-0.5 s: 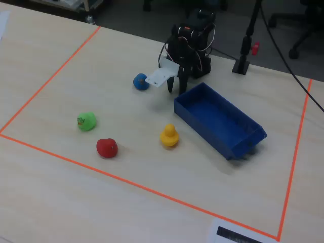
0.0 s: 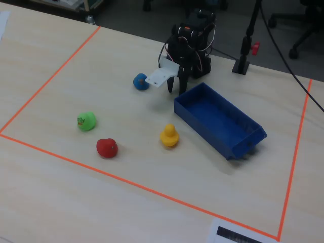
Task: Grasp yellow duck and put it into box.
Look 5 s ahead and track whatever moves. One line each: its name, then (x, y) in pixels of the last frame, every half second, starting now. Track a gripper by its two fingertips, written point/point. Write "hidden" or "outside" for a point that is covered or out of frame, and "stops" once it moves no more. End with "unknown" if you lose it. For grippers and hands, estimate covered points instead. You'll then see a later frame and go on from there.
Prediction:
yellow rubber duck: (170, 136) (170, 136) (170, 136) (170, 136) (170, 136) (170, 136) (170, 136) (170, 136) (159, 127) (198, 67) (215, 92)
black gripper: (170, 93)/(181, 97) (170, 93)/(181, 97) (170, 93)/(181, 97) (170, 93)/(182, 97) (171, 93)/(180, 97) (168, 94)/(182, 99) (163, 96)/(188, 104) (159, 125)/(181, 135) (158, 121)/(165, 129) (196, 63)/(205, 70) (213, 90)/(222, 95)

